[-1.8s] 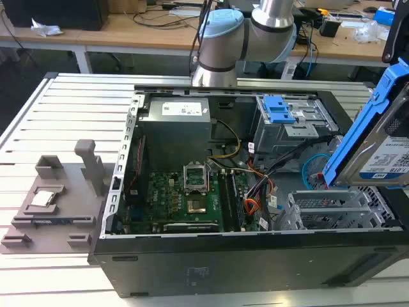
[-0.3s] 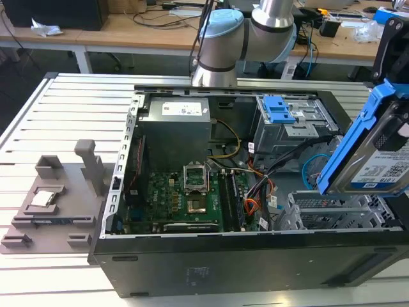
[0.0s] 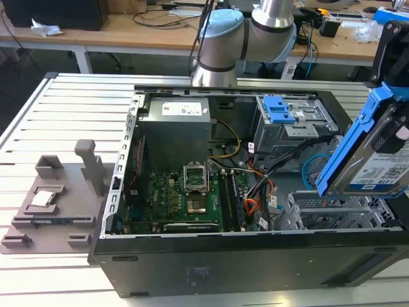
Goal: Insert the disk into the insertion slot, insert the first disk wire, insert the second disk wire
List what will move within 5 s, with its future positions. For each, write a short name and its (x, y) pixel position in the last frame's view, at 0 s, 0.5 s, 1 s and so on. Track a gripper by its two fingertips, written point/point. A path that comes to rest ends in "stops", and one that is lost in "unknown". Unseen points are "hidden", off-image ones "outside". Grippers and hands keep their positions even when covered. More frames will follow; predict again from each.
hard disk in blue caddy: (389, 145) (386, 148) (383, 151) (380, 155) (373, 157) (365, 159) (358, 162) (353, 167) (350, 173) (346, 178) (344, 183)
gripper: (370, 129)/(382, 146) (367, 132)/(379, 150) (364, 137)/(376, 154) (360, 140)/(371, 158) (353, 143)/(363, 160) (345, 144)/(355, 161) (339, 147)/(348, 163) (335, 152)/(344, 169) (332, 157)/(340, 173) (329, 162)/(337, 178) (326, 167)/(334, 183)

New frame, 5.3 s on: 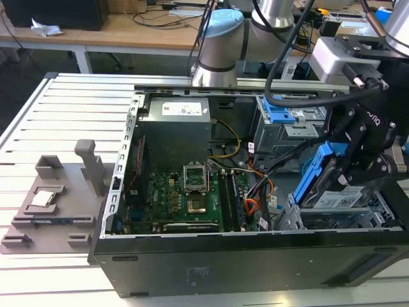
hard disk in blue caddy: (342, 185) (341, 187) (341, 187) (334, 197) (319, 223) (316, 228) stops
gripper: (324, 169)/(332, 185) (323, 171)/(331, 187) (323, 171)/(331, 187) (323, 171)/(331, 188) (322, 169)/(332, 189) (324, 173)/(329, 186) (326, 179)/(327, 180) (326, 179)/(327, 180) (327, 179)/(327, 180) (335, 178)/(335, 179) (344, 178)/(344, 179)

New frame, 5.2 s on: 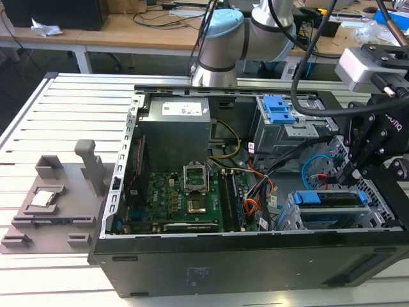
gripper: (345, 180)/(345, 180) (346, 182)/(347, 182) (346, 182)/(347, 182) (346, 182)/(347, 182) (346, 180)/(347, 184) (343, 175)/(351, 190) (346, 169)/(355, 185) (343, 164)/(351, 178) (340, 157)/(348, 171) (339, 158)/(347, 172) (338, 160)/(345, 174)

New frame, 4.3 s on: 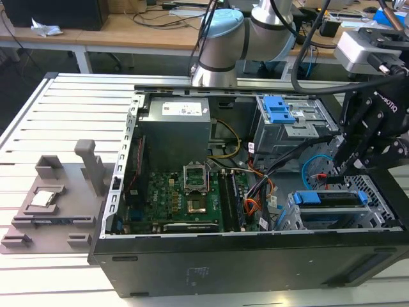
red disk wire with black connector: (327, 179) (327, 179) (327, 179) (327, 179) (327, 179) (327, 179) (327, 179) (327, 178) (327, 178) (327, 181) (330, 187)
gripper: (340, 157)/(347, 172) (339, 159)/(346, 173) (337, 162)/(344, 176) (335, 164)/(342, 178) (330, 166)/(337, 180) (329, 168)/(335, 182) (329, 168)/(335, 182) (331, 174)/(333, 177) (331, 174)/(333, 177) (334, 179)/(335, 183) (337, 186)/(339, 190)

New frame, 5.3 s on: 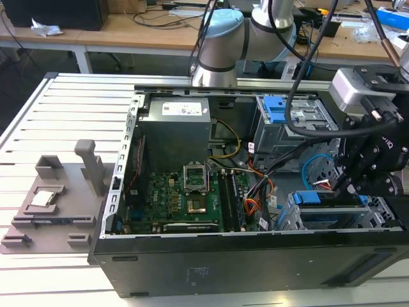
red disk wire with black connector: (332, 189) (337, 189) (343, 189) (348, 189) (347, 189) (345, 189) (340, 187) (335, 184) stops
gripper: (339, 190)/(341, 194) (346, 190)/(348, 194) (354, 190)/(356, 194) (359, 190)/(361, 194) (357, 193)/(359, 196) (355, 193)/(357, 197) (348, 187)/(349, 190) (344, 184)/(345, 188) stops

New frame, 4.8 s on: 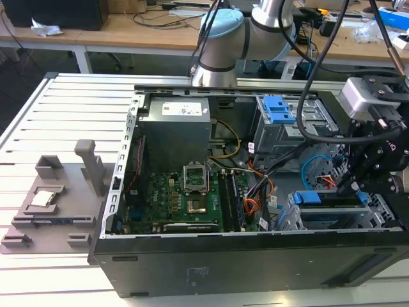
gripper: (344, 186)/(345, 190) (344, 187)/(345, 191) (343, 188)/(344, 192) (342, 186)/(345, 194) (344, 183)/(348, 191) (352, 173)/(356, 181) (356, 166)/(361, 174) (359, 168)/(359, 168) stops

